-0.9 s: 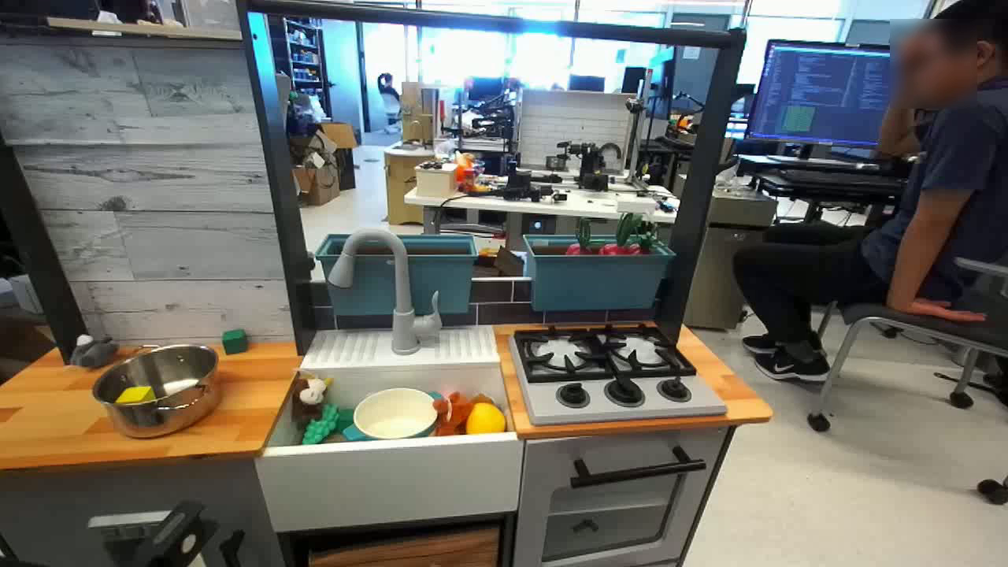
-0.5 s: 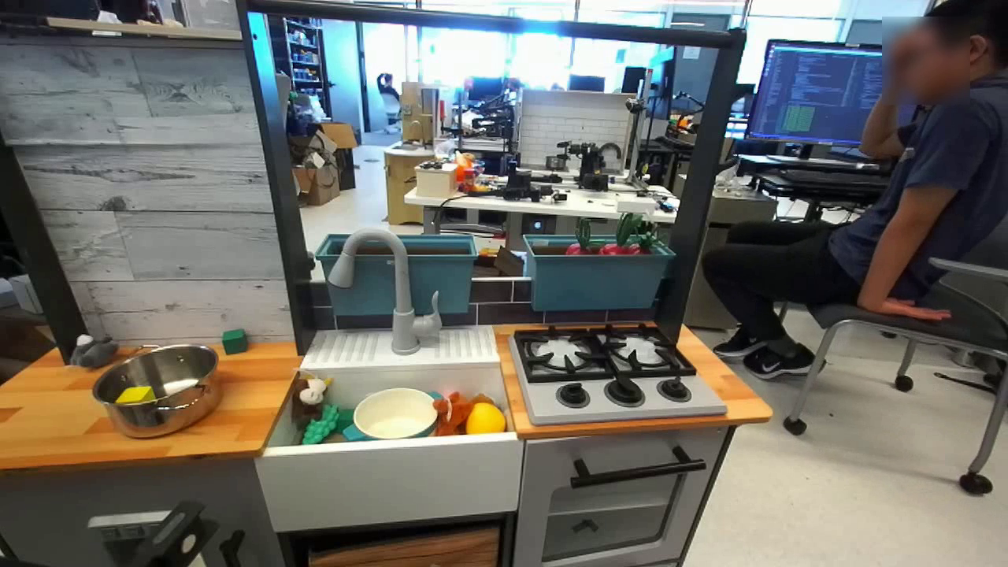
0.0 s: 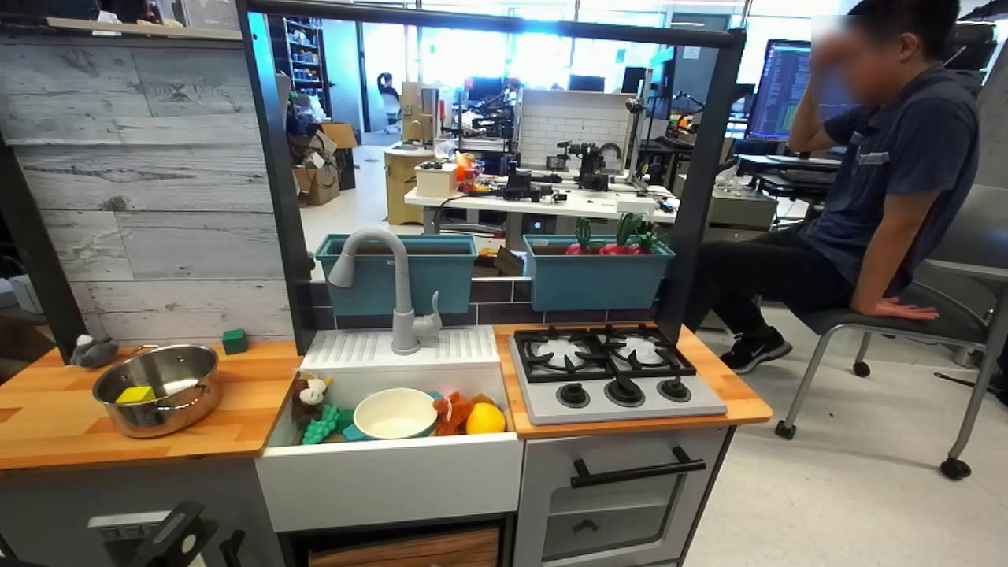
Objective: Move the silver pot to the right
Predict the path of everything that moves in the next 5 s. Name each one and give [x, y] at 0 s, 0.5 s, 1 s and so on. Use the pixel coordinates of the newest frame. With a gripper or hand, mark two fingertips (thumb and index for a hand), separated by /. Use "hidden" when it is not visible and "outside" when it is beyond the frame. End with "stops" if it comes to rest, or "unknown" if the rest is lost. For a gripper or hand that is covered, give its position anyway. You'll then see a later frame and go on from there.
black robot gripper: outside outside outside outside outside outside [110, 173]/[181, 175] [121, 221]/[181, 223] [132, 276]/[181, 278] [154, 300]/[190, 307] [190, 300]/[201, 310]
human hand on the left: [833, 66]/[838, 39] [776, 65]/[785, 38] outside outside outside outside outside outside outside outside outside
human hand on the right: [899, 299]/[936, 310] [870, 308]/[909, 321] [795, 307]/[827, 319] [717, 304]/[740, 317] [651, 292]/[669, 304] [588, 276]/[601, 288] [525, 260]/[533, 271] [515, 258]/[524, 269] stops

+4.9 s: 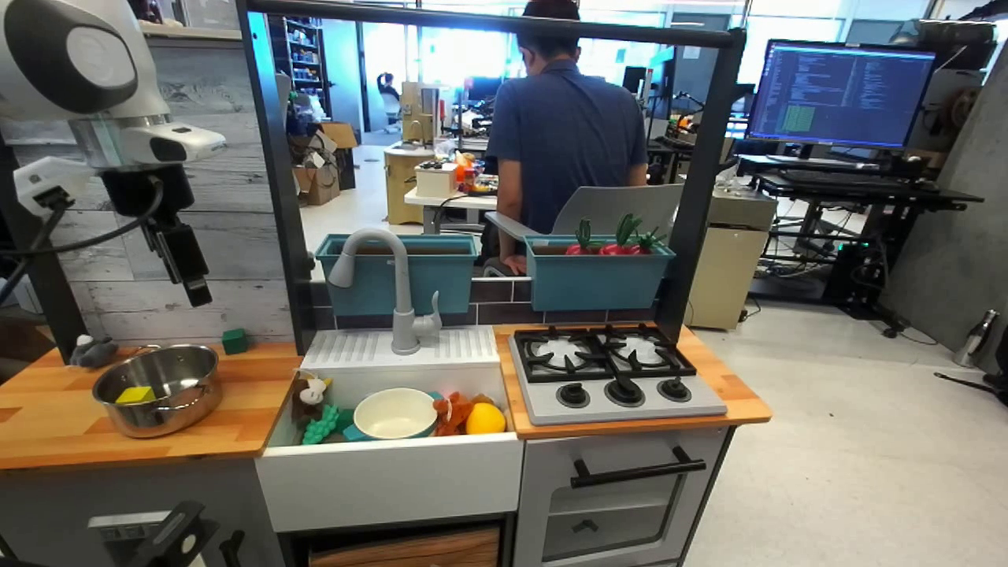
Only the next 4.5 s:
silver pot: [157, 391] [157, 391] [164, 386] [172, 381] [183, 376] [212, 374] stops
yellow block: [135, 398] [135, 398] hidden hidden hidden [215, 372] stops
black robot gripper: [191, 294]/[202, 304] [185, 334]/[194, 347] [198, 344]/[206, 355] [214, 352]/[220, 362] [227, 358]/[232, 364] [227, 352]/[232, 347] [227, 354]/[231, 347] [212, 374]/[217, 360] [210, 387]/[215, 370] [206, 397]/[214, 380]
human hand on the right: [513, 258]/[524, 269] [513, 258]/[524, 269] [513, 258]/[524, 269] [513, 258]/[524, 269] [513, 258]/[524, 269] [513, 258]/[524, 269] [513, 258]/[524, 269] [509, 245]/[515, 257] [493, 202]/[485, 209] outside

